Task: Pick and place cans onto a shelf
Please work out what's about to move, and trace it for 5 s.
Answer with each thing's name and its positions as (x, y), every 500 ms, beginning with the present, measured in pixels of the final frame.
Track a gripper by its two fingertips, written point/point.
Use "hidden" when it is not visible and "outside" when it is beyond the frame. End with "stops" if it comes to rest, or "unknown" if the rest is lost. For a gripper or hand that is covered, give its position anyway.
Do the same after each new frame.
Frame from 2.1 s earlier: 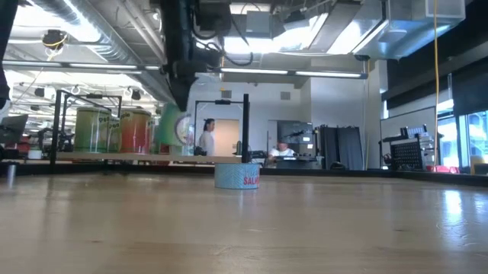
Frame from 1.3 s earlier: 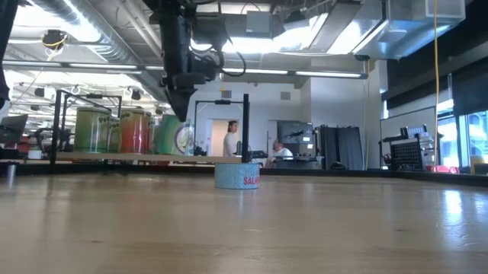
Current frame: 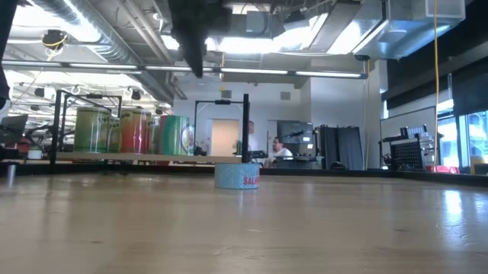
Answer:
light blue salmon can: (237, 176) (237, 176) (237, 176) (233, 175) (230, 175) (230, 175) (229, 175) (225, 161) (218, 128) (212, 94) (216, 97)
robot's left gripper: (199, 77)/(199, 75) (228, 68)/(226, 66) (232, 122)/(232, 121) (225, 162)/(225, 162) (230, 142)/(231, 142) (222, 148)/(222, 148) (220, 155)/(221, 154) (222, 167)/(222, 167) (220, 171)/(220, 171) (209, 101)/(209, 101) (206, 69)/(206, 69)

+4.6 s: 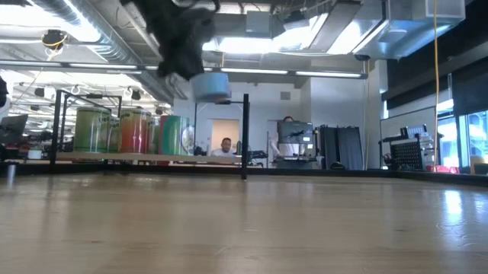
light blue salmon can: (210, 87) (217, 99) (221, 114) (217, 135) (216, 143) (216, 145) (218, 146) (219, 150) stops
robot's left gripper: (207, 89)/(207, 89) (209, 71)/(209, 71) (216, 112)/(216, 112) (212, 128)/(212, 128) (213, 139)/(213, 139) (218, 136)/(218, 136) (217, 136)/(217, 136) (216, 145)/(216, 145) (217, 144)/(218, 145) (226, 105)/(227, 105) (230, 12)/(229, 10)

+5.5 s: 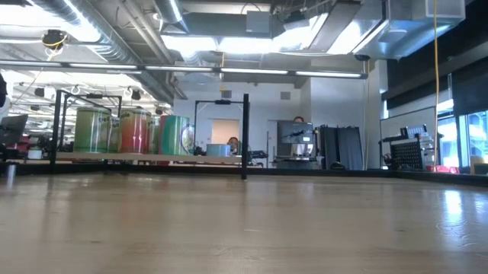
short orange can: hidden hidden hidden hidden hidden hidden (342, 60) (263, 47) (222, 61) (216, 107) (213, 126)
robot's right gripper: outside outside outside outside outside outside (376, 73)/(376, 74) (256, 51)/(256, 52) (226, 59)/(226, 60) (222, 109)/(223, 109) (217, 129)/(217, 129)

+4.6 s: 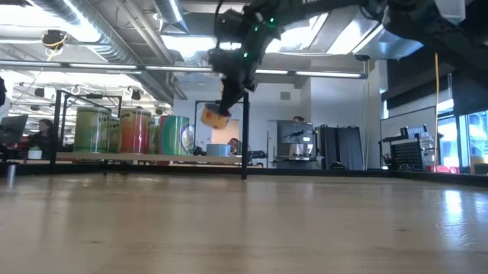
short orange can: (215, 116) (212, 129) (212, 134) (213, 140) (213, 145) stops
robot's right gripper: (221, 116)/(221, 116) (217, 129)/(217, 129) (217, 129)/(218, 129) (217, 129)/(218, 129) (217, 129)/(218, 129) (208, 72)/(209, 74) outside outside outside outside outside

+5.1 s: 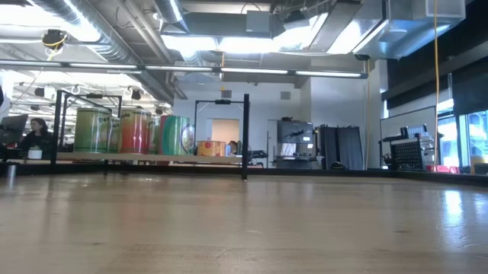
robot's left gripper: outside outside outside outside outside (109, 0)/(109, 0) (119, 47)/(119, 47) (122, 58)/(122, 58) (124, 65)/(124, 65) stops
robot's right gripper: outside outside outside outside outside (402, 5)/(402, 5) (380, 56)/(380, 56) (382, 62)/(382, 62) (382, 68)/(381, 68) stops

